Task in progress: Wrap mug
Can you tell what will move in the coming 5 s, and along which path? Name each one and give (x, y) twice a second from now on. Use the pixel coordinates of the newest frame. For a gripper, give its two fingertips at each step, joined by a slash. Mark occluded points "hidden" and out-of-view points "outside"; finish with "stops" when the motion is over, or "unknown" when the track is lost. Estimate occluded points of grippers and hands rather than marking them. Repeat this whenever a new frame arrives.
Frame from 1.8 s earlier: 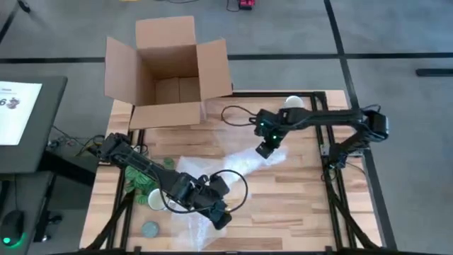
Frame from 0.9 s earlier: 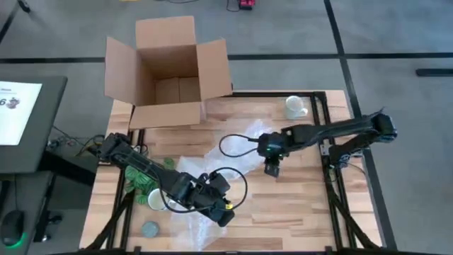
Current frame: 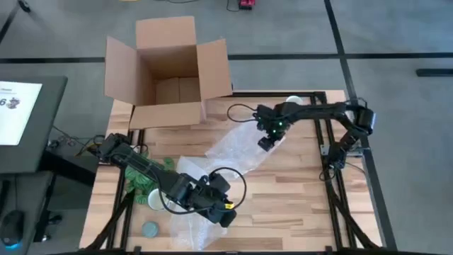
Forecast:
clear bubble wrap sheet: (241, 149) (239, 149) (239, 149) (256, 164) (273, 181) (280, 183) (277, 180) (271, 177) (267, 174) stops
left gripper: (225, 186)/(222, 183) (225, 186)/(222, 183) (225, 186)/(222, 183) (226, 186)/(224, 183) (234, 180)/(231, 177) (243, 170)/(240, 167) (243, 163)/(240, 160) (239, 150)/(236, 147) (236, 152)/(233, 149) (234, 166)/(231, 164) (234, 169)/(231, 166)
right gripper: (262, 132)/(275, 140) (265, 140)/(269, 142) (268, 138)/(270, 140) (296, 174)/(299, 176) (319, 201)/(321, 201) (327, 193)/(329, 194) (324, 188)/(329, 190) (313, 180)/(323, 184) (296, 150)/(309, 154) (284, 113)/(298, 120) (283, 104)/(293, 109)

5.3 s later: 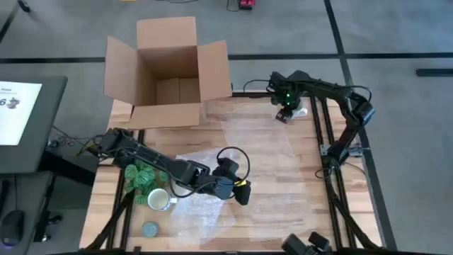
pale green mug: (295, 108) (306, 112) (293, 131) (279, 150) (273, 163) (270, 164) stops
left gripper: (233, 168)/(230, 165) (233, 169)/(230, 166) (221, 176)/(219, 173) (210, 183)/(207, 180) (203, 186)/(200, 183) (202, 187)/(199, 184) (202, 192)/(200, 189) (203, 194)/(202, 192) (209, 162)/(208, 159) (210, 143)/(209, 140) (197, 124)/(197, 121)
right gripper: (285, 106)/(290, 109) (297, 110)/(301, 112) (283, 130)/(287, 132) (270, 150)/(274, 152) (263, 164)/(267, 166) (259, 165)/(267, 166) (260, 142)/(271, 146) (267, 96)/(279, 103) (268, 98)/(275, 103) (269, 104)/(272, 106) (276, 112)/(279, 114)
third black gripper: (294, 249)/(306, 244) outside outside outside outside outside outside outside (279, 228)/(290, 222) (273, 227)/(279, 223) outside

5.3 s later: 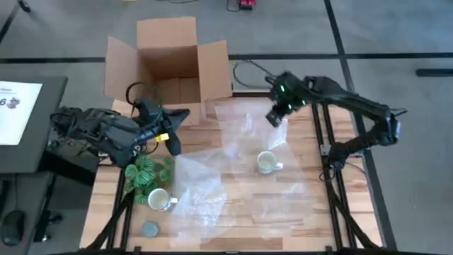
pale green mug: (268, 162) (268, 162) (268, 162) (268, 162) (268, 162) (268, 162) (268, 162) (272, 168) (275, 174) stops
clear bubble wrap sheet: (263, 167) (266, 182) (270, 186) (271, 186) (272, 187) (272, 187) (272, 187) (278, 191) (282, 195) (285, 196) (286, 196)
left gripper: (190, 113)/(189, 110) (200, 120)/(199, 118) (225, 128)/(224, 126) (229, 138)/(228, 135) (227, 148)/(226, 146) (214, 156)/(213, 154) (201, 157)/(198, 155) (199, 154)/(197, 152) stops
right gripper: (280, 117)/(283, 119) (280, 155)/(283, 157) (292, 178)/(294, 179) (292, 183)/(295, 184) (293, 185)/(297, 189) (285, 184)/(293, 191) (270, 180)/(278, 185) (274, 182)/(279, 185) (271, 170)/(280, 175) (265, 164)/(276, 171) (263, 166)/(273, 173)

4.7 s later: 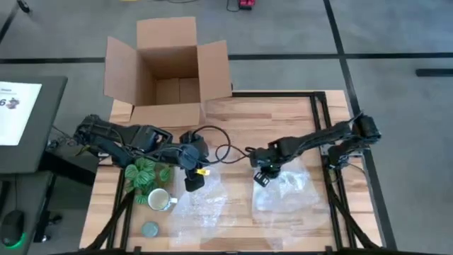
pale green mug: (277, 174) (277, 174) (277, 174) (276, 174) (276, 174) (275, 173) (274, 173) (274, 173) (274, 173) (274, 173) (270, 167)
clear bubble wrap sheet: (286, 196) (286, 196) (287, 196) (287, 196) (287, 196) (286, 195) (285, 194) (284, 194) (283, 193) (283, 193) (279, 188)
right gripper: (263, 165)/(275, 173) (263, 167)/(272, 173) (264, 169)/(269, 172) (264, 164)/(271, 169) (264, 163)/(271, 168) (261, 164)/(269, 169) (261, 163)/(270, 169) (262, 161)/(271, 167) (262, 157)/(273, 164) (260, 151)/(273, 156) (260, 162)/(265, 164)

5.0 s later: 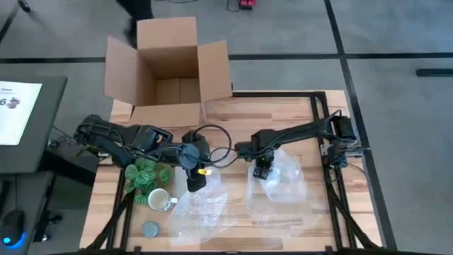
pale green mug: (270, 167) (262, 146) stops
clear bubble wrap sheet: (279, 188) (262, 174) stops
right gripper: (260, 162)/(265, 164) (256, 140)/(260, 142) (258, 141)/(262, 143) (258, 140)/(262, 142) (258, 133)/(268, 138) (254, 138)/(263, 144) (252, 143)/(259, 146) (252, 143)/(259, 146) (252, 142)/(259, 146) (251, 143)/(258, 146) (256, 135)/(266, 140)

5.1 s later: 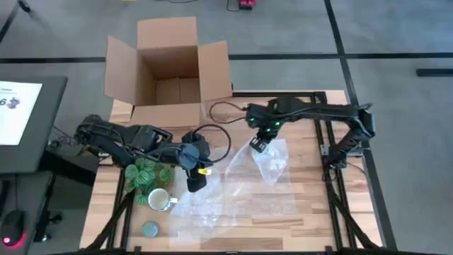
right gripper: (258, 133)/(268, 139) (276, 135)/(286, 142) (278, 138)/(285, 147) (275, 139)/(279, 145) (265, 139)/(268, 143) (257, 142)/(260, 145) (254, 136)/(260, 140) (271, 137)/(278, 143) (266, 146)/(271, 149) (256, 143)/(260, 146) (259, 137)/(263, 140)

